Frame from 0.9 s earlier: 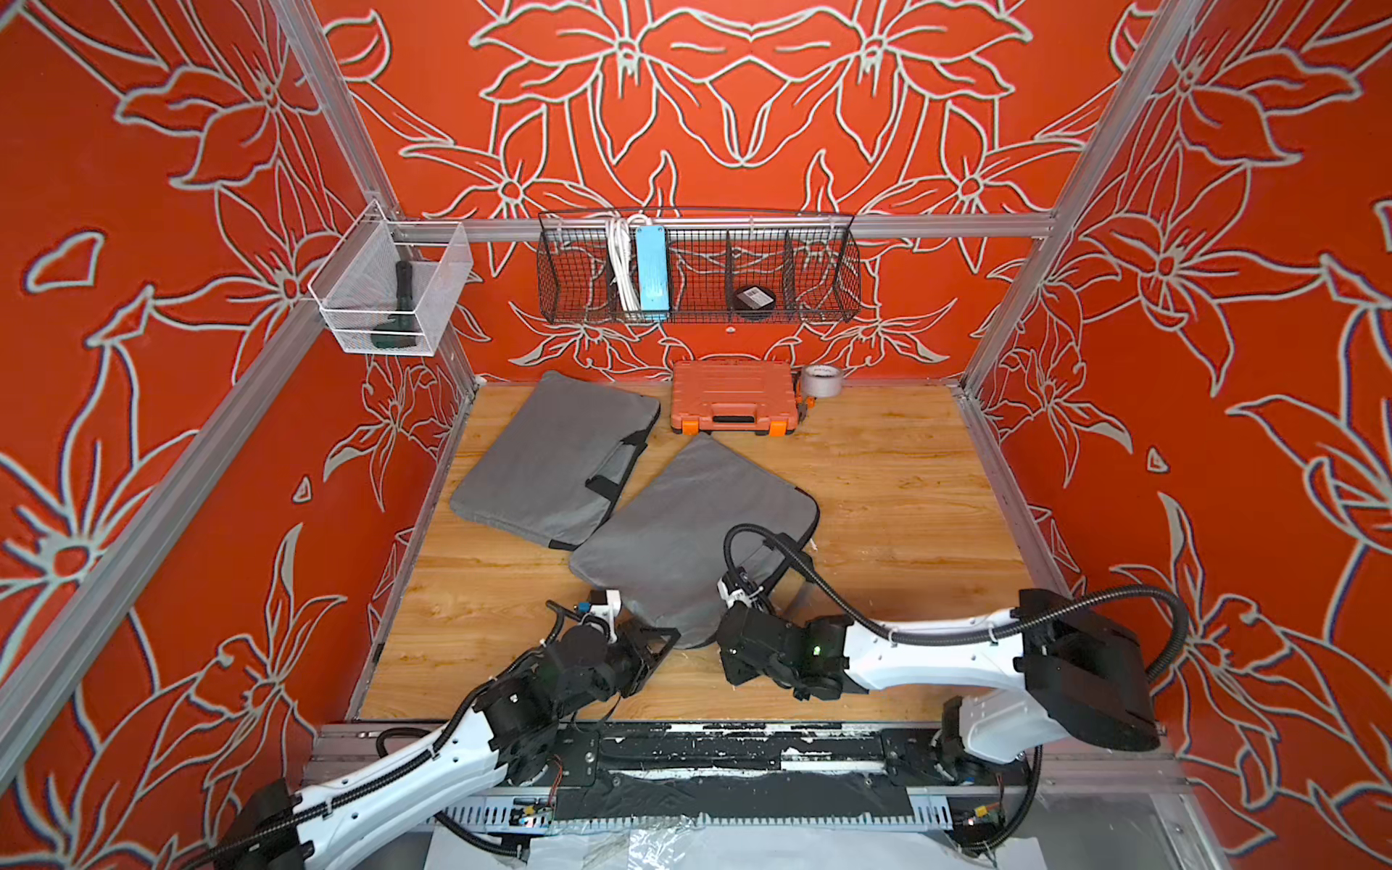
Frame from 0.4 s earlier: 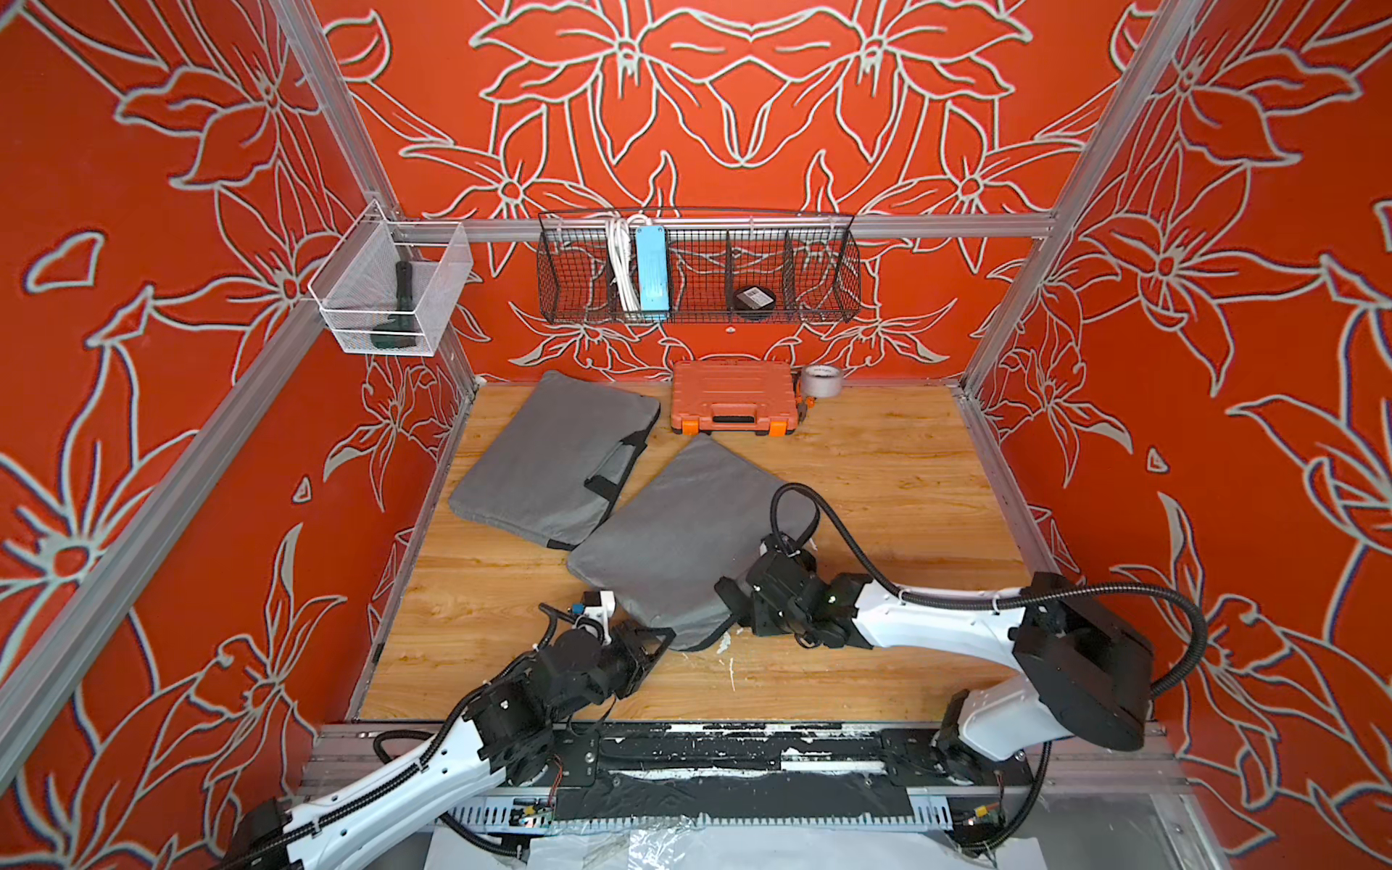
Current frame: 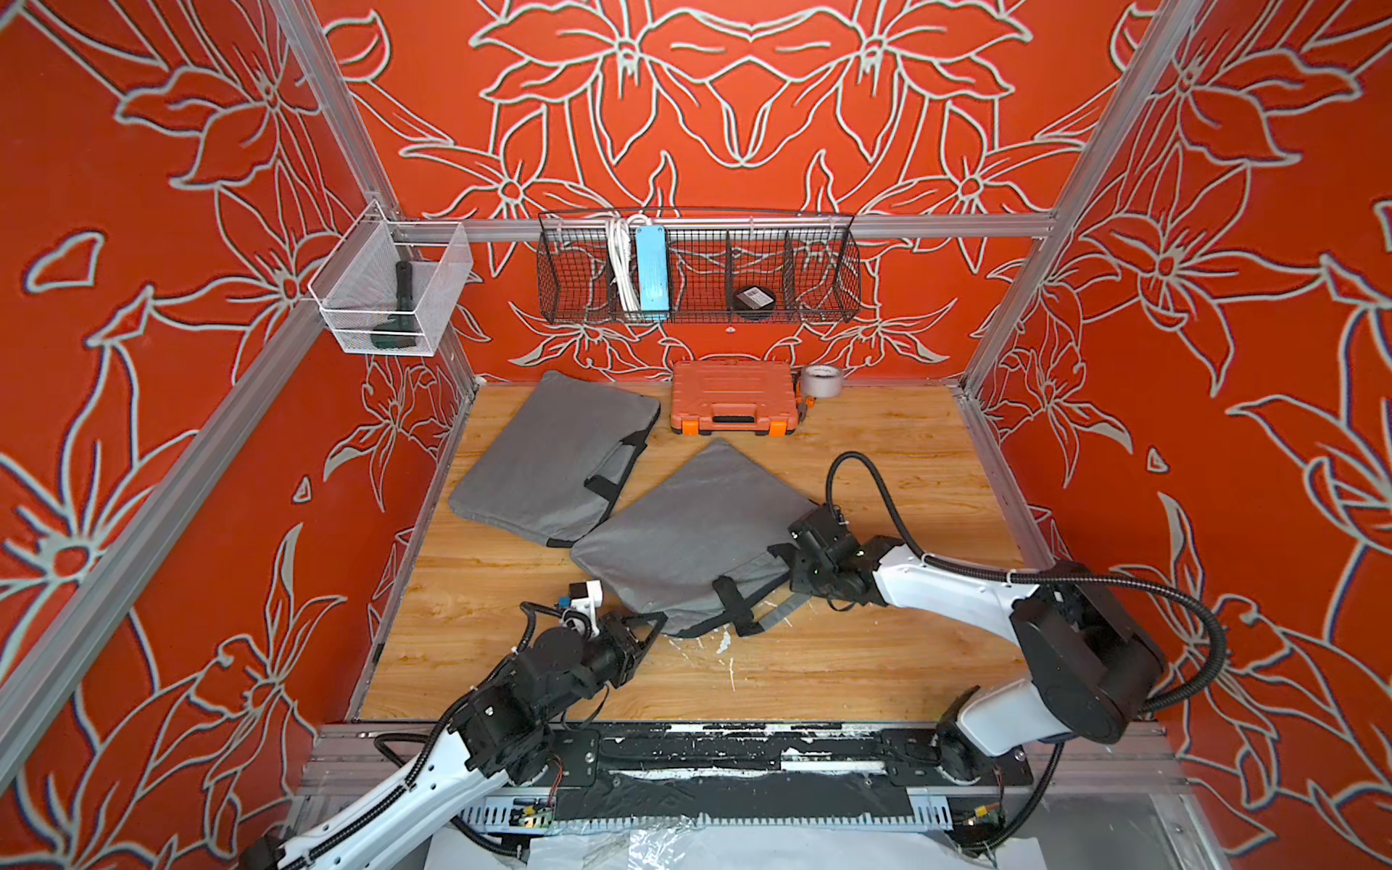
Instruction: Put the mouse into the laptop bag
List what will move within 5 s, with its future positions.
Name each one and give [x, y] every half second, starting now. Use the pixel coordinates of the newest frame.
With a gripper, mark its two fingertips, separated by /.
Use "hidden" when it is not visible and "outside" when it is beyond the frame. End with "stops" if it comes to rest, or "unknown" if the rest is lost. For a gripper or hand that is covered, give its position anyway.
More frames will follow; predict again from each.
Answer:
grey laptop bag with handles: [700, 535] [717, 535] [733, 533] [741, 521] [716, 520] [711, 521] stops
robot's left gripper: [663, 620]/[663, 620] [647, 617]/[647, 617] [652, 592]/[654, 590] [636, 562]/[660, 533] [710, 644]/[739, 625] [731, 636]/[746, 623] [725, 629]/[726, 629] [725, 624]/[726, 624] [696, 626]/[712, 611] [640, 611]/[658, 589] [666, 588]/[682, 571]
robot's right gripper: [809, 577]/[810, 577] [848, 572]/[849, 572] [863, 591]/[864, 591] [831, 623]/[833, 623] [768, 642]/[769, 642] [739, 654]/[740, 653] [757, 658]/[758, 657] [771, 635]/[772, 635] [797, 610]/[842, 617] [790, 571]/[838, 583] [789, 561]/[791, 561]

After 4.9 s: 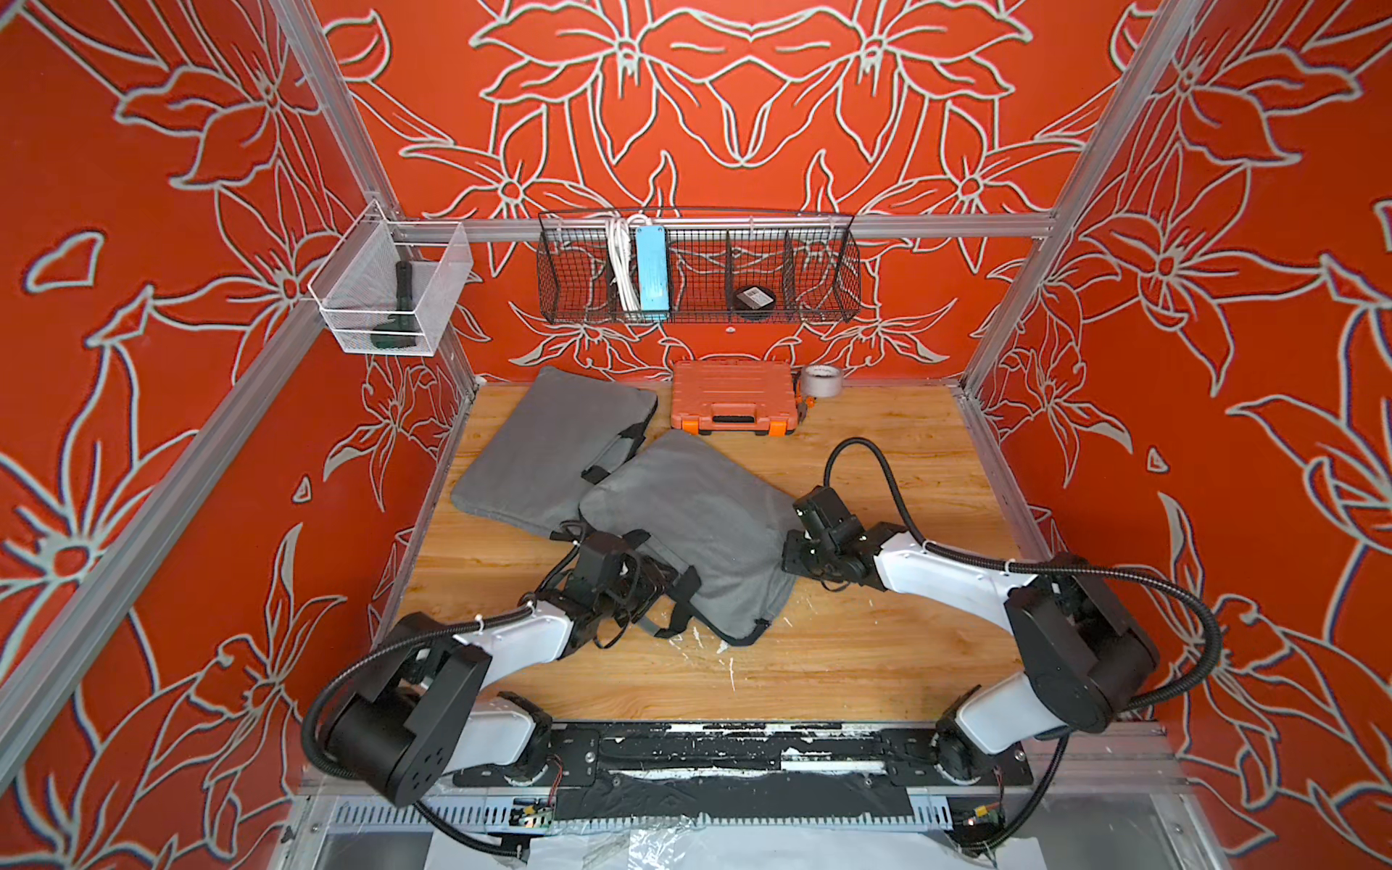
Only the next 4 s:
grey laptop bag with handles: [700, 529] [733, 533] [783, 533] stops
robot's left gripper: [659, 593]/[676, 574] [695, 573]/[710, 559] [730, 549]/[748, 536] [681, 533]/[711, 515] [549, 529]/[598, 509] [502, 544]/[555, 524] [531, 523]/[583, 516] stops
robot's right gripper: [787, 559]/[791, 560] [801, 595]/[804, 596] [794, 617]/[828, 623] [834, 553]/[884, 573] [876, 525]/[937, 525] [897, 509]/[949, 513] stops

